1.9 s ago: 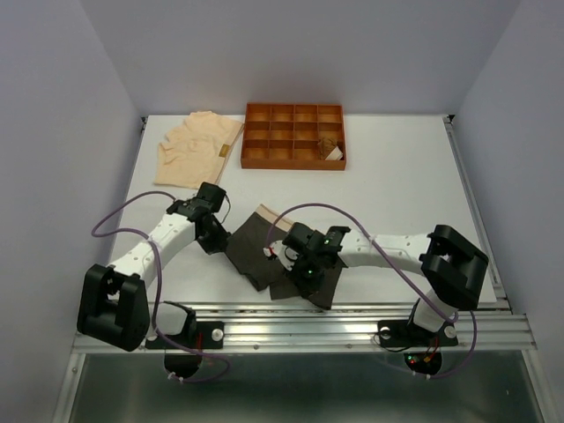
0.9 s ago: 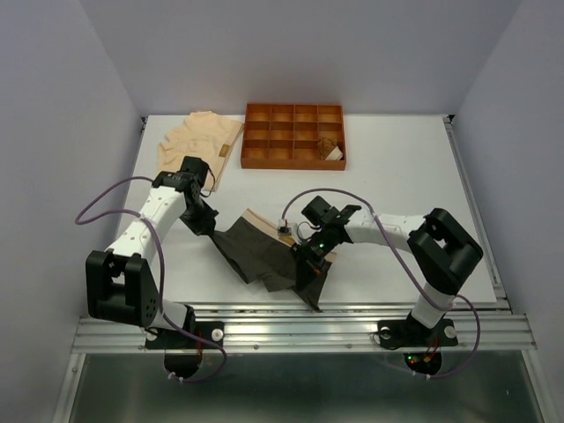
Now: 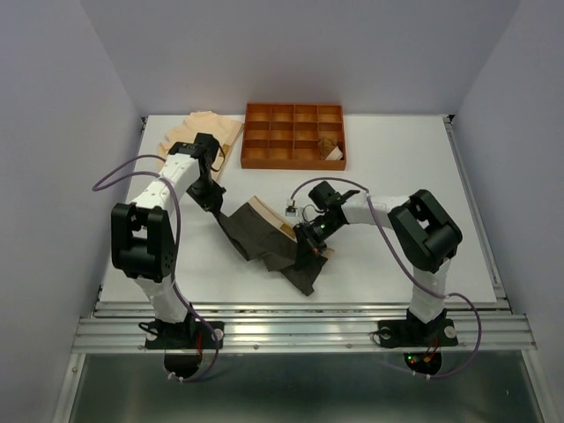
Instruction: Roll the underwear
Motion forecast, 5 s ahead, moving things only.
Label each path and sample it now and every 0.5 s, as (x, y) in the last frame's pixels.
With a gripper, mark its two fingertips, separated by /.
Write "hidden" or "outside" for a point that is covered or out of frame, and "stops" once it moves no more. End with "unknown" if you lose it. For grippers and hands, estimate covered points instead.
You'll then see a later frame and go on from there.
dark grey underwear with beige waistband: (275, 242) (277, 238) (279, 236) (280, 233) (282, 228) (283, 222) (283, 222) (280, 225) (278, 231) (279, 234) (281, 236)
robot's left gripper: (216, 214)/(216, 214) (222, 207)/(222, 207) (227, 202)/(227, 202) (234, 200)/(234, 200) (240, 194)/(246, 190) (241, 185)/(250, 179) (248, 205)/(256, 200) (247, 215)/(255, 210) (241, 214)/(249, 209) (238, 212)/(247, 207) (253, 227)/(262, 224)
robot's right gripper: (295, 268)/(295, 268) (300, 263)/(300, 263) (300, 262)/(301, 262) (300, 260)/(302, 260) (298, 252)/(309, 246) (298, 234)/(317, 222) (296, 234)/(316, 224) (293, 258)/(312, 247) (288, 266)/(308, 254) (300, 243)/(325, 233) (310, 248)/(335, 240)

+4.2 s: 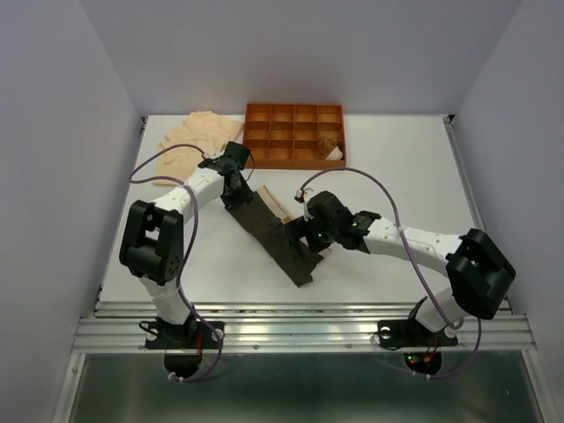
robot's left gripper: (238, 208)/(247, 203) (242, 219)/(251, 215) (252, 229)/(261, 225) (253, 219)/(262, 216) (248, 209)/(257, 206) (258, 223)/(266, 220) (264, 231)/(271, 228) stops
robot's right gripper: (289, 254)/(311, 242) (306, 242)/(332, 234) (306, 258)/(329, 248) (301, 269)/(321, 257) (310, 255)/(337, 251) (313, 254)/(329, 253) (308, 257)/(311, 257) (299, 254)/(299, 254) (274, 265)/(274, 265) (263, 282)/(263, 282) (270, 239)/(279, 233)

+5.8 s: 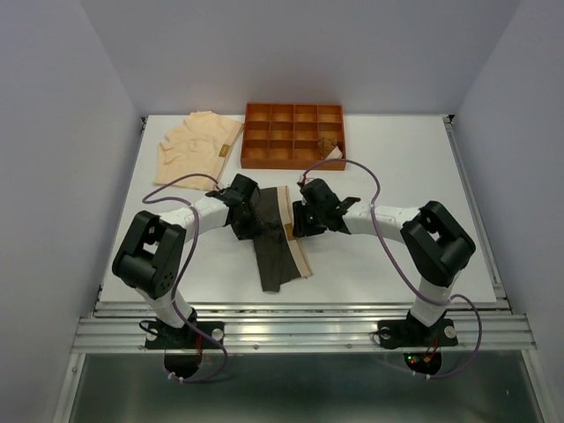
dark grey underwear with beige waistband: (279, 238) (280, 233) (282, 231) (284, 231) (285, 231) (285, 231) (286, 229) (287, 227) (288, 228) (289, 231) (292, 233)
robot's left gripper: (253, 236)/(260, 232) (262, 220)/(268, 218) (274, 216)/(281, 216) (262, 192)/(273, 191) (253, 276)/(264, 276) (253, 283)/(264, 284) (241, 280)/(257, 280) (255, 272)/(263, 272) (261, 275)/(261, 275) (266, 280)/(266, 280) (269, 282)/(269, 282)
robot's right gripper: (294, 233)/(302, 231) (285, 251)/(290, 250) (257, 275)/(262, 272) (296, 228)/(308, 226) (331, 224)/(345, 227) (328, 226)/(342, 229) (326, 224)/(340, 226) (329, 223)/(335, 224) (335, 224)/(342, 225) (335, 221)/(343, 223) (340, 224)/(340, 224)

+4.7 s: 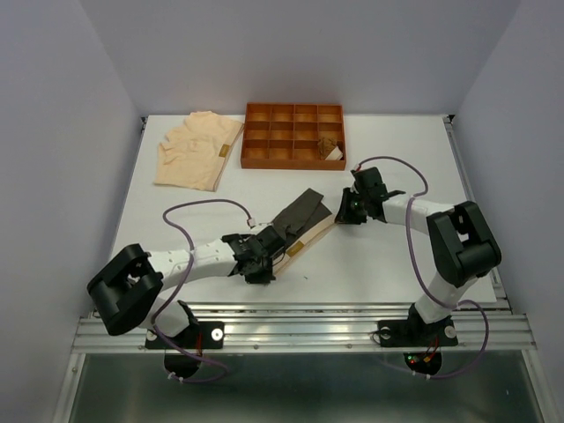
dark grey underwear with beige waistband: (289, 233) (296, 234) (306, 237) (307, 240) (306, 243) (306, 242) (306, 241) (302, 242) (295, 244) (292, 252) (283, 250)
robot's left gripper: (267, 281)/(267, 281) (272, 281)/(272, 281) (280, 276)/(280, 276) (276, 273)/(276, 273) (272, 263)/(272, 263) (268, 263)/(268, 263) (267, 265)/(267, 265) (262, 271)/(262, 271) (258, 271)/(258, 271) (256, 273)/(256, 273) (243, 266)/(243, 266)
robot's right gripper: (335, 220)/(338, 221) (353, 225)/(353, 225) (362, 211)/(362, 211) (357, 204)/(358, 204) (325, 234)/(332, 225) (296, 268)/(300, 249) (283, 274)/(286, 253) (304, 262)/(306, 254) (301, 253)/(301, 253) (307, 264)/(307, 263) (310, 260)/(319, 231)

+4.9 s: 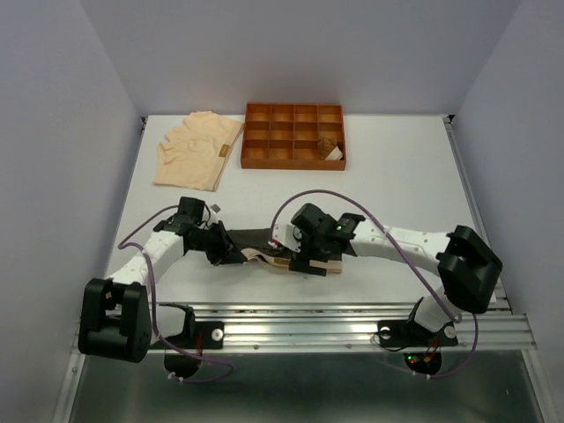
dark grey underwear with beige waistband: (284, 249) (279, 252) (279, 252) (280, 252) (284, 251) (284, 243) (282, 231) (273, 217) (275, 230) (279, 259) (278, 262)
robot's left gripper: (246, 259)/(246, 259) (238, 277)/(238, 277) (237, 278)/(237, 278) (238, 279)/(238, 279) (242, 282)/(242, 282) (248, 276)/(248, 276) (247, 262)/(247, 262) (241, 244)/(241, 244) (234, 249)/(234, 249) (236, 278)/(236, 278) (234, 262)/(234, 262)
robot's right gripper: (310, 268)/(313, 239) (318, 216)/(347, 206) (326, 249)/(347, 246) (331, 266)/(345, 264) (345, 252)/(345, 252) (342, 230)/(342, 230) (335, 215)/(335, 215) (326, 200)/(326, 200) (333, 217)/(333, 217) (359, 243)/(359, 243) (325, 244)/(325, 244)

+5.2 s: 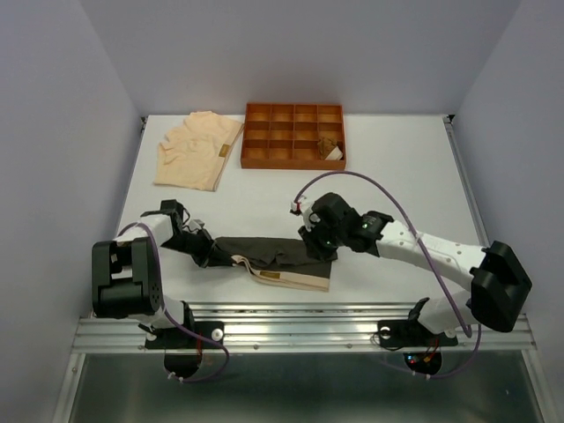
dark grey underwear with beige waistband: (278, 261) (276, 257) (275, 255) (273, 255) (272, 255) (269, 260) (266, 266) (266, 259) (265, 252) (267, 244) (268, 241)
robot's left gripper: (235, 262)/(235, 262) (234, 251)/(234, 251) (233, 250)/(233, 250) (230, 250)/(230, 250) (229, 250)/(229, 250) (229, 253)/(229, 253) (226, 252)/(226, 252) (225, 251)/(225, 251) (222, 244)/(222, 244) (217, 241)/(217, 241) (204, 231)/(207, 226)
robot's right gripper: (307, 255)/(309, 253) (265, 275)/(271, 257) (253, 278)/(260, 259) (269, 275)/(275, 261) (266, 274)/(270, 264) (270, 279)/(270, 279) (264, 277)/(264, 277) (261, 267)/(261, 267) (263, 257)/(263, 257) (265, 251)/(265, 251) (265, 249)/(265, 249)

